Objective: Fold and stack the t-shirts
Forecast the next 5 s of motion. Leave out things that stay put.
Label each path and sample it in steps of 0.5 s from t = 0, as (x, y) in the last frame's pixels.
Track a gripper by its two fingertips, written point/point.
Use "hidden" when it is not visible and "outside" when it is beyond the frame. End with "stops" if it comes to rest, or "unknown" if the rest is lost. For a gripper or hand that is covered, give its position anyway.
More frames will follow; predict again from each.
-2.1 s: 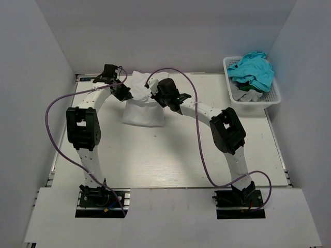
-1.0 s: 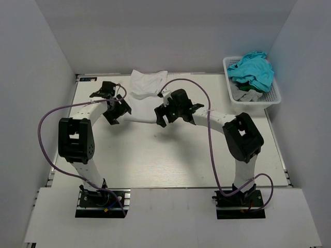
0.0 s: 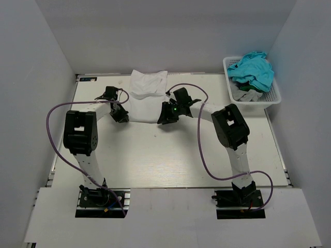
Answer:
white t-shirt: (146, 97) (146, 97) (150, 106) (154, 123) (154, 121) (155, 130) (153, 141) (154, 142) (157, 142) (158, 139) (167, 134)
robot's left gripper: (127, 121)/(128, 120) (129, 120)/(129, 120) (128, 124)/(128, 124) (128, 119)/(128, 119) (130, 102)/(130, 102) (122, 113)/(122, 113) (118, 127)/(118, 127) (121, 121)/(121, 121) (133, 105)/(133, 105) (140, 117)/(143, 115) (147, 123)/(150, 121)
robot's right gripper: (158, 123)/(162, 123) (159, 122)/(159, 122) (165, 128)/(165, 128) (170, 128)/(170, 128) (173, 121)/(173, 121) (160, 136)/(160, 136) (156, 152)/(156, 152) (158, 147)/(158, 147) (167, 140)/(167, 140) (176, 134)/(176, 134) (186, 130)/(186, 130)

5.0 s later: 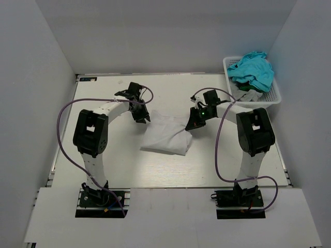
white t-shirt: (167, 134) (167, 134) (169, 130) (170, 120) (171, 124) (171, 137) (167, 133) (170, 131) (170, 131) (171, 131) (182, 136)
robot's left gripper: (146, 122)/(150, 121) (150, 124)/(150, 124) (149, 114)/(149, 114) (148, 98)/(148, 98) (144, 110)/(144, 110) (144, 129)/(144, 129) (144, 107)/(144, 107) (151, 102)/(151, 102) (146, 105)/(154, 101) (149, 118)/(155, 115) (162, 136)/(163, 135)
robot's right gripper: (186, 129)/(186, 129) (188, 131)/(188, 131) (188, 123)/(188, 123) (190, 117)/(190, 117) (189, 119)/(189, 119) (188, 136)/(188, 136) (187, 128)/(187, 128) (191, 130)/(191, 130) (192, 122)/(194, 125) (196, 123)/(207, 123) (191, 127)/(203, 126)

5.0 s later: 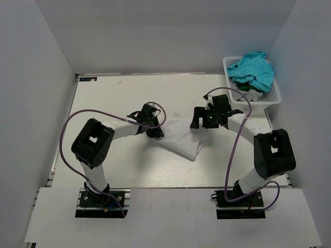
white t-shirt: (182, 136) (184, 139) (185, 139) (184, 139) (180, 141) (179, 140) (180, 141) (181, 142) (186, 137) (190, 134) (191, 134)
robot's left gripper: (162, 136)/(163, 135) (154, 129)/(163, 126) (161, 123)/(165, 123) (164, 123)/(164, 123) (156, 119)/(156, 119) (151, 126)/(151, 126) (151, 129)/(151, 129) (155, 121)/(155, 121) (166, 108)/(166, 108) (174, 111)/(174, 111) (169, 107)/(183, 106)
robot's right gripper: (191, 127)/(204, 126) (194, 118)/(208, 118) (193, 122)/(205, 123) (199, 123)/(199, 123) (200, 125)/(200, 125) (197, 138)/(197, 138) (195, 146)/(195, 146) (202, 138)/(202, 138) (209, 130)/(209, 130) (214, 127)/(214, 127) (210, 119)/(223, 123)

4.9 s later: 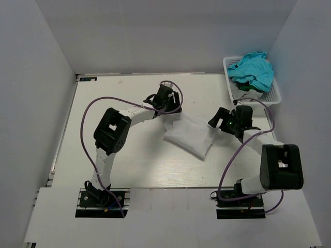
white t-shirt: (191, 134) (191, 134) (191, 139) (190, 135) (190, 134) (197, 134) (200, 133) (174, 108) (136, 93) (106, 91) (96, 89)
robot's left gripper: (170, 111)/(181, 109) (174, 99)/(189, 99) (182, 127)/(194, 126) (173, 120)/(188, 119) (165, 125)/(181, 123) (176, 136)/(184, 134) (184, 132)/(184, 132) (162, 101)/(162, 101) (121, 93)/(121, 93) (92, 94)/(92, 94) (80, 91)/(80, 91)
robot's right gripper: (209, 122)/(221, 127) (207, 116)/(219, 118) (203, 124)/(213, 130) (201, 116)/(211, 118) (209, 117)/(222, 119) (210, 119)/(224, 121) (212, 120)/(226, 123) (214, 119)/(228, 122) (212, 111)/(226, 114) (211, 107)/(225, 110) (209, 106)/(222, 109)

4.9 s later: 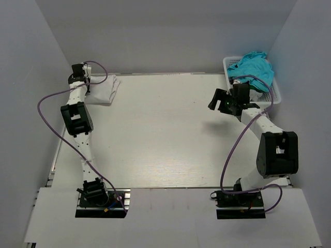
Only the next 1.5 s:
robot's left gripper: (82, 92)/(82, 92) (65, 87)/(79, 88) (74, 63)/(92, 60) (138, 118)/(154, 118)
robot's right gripper: (209, 106)/(223, 109) (206, 106)/(219, 109) (205, 106)/(218, 108) (209, 115)/(223, 117)

